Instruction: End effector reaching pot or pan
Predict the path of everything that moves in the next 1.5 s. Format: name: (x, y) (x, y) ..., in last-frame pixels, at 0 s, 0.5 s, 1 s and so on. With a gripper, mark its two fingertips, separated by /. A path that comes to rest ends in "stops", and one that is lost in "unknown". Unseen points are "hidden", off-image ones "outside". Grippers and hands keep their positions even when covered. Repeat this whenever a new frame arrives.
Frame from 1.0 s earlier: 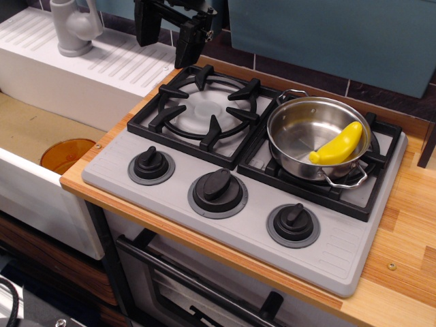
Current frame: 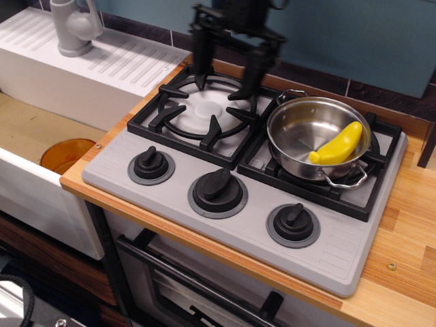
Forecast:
black gripper: (200, 75)/(247, 94) (216, 72)/(267, 89) (227, 91)/(276, 112) (250, 102)/(303, 123)

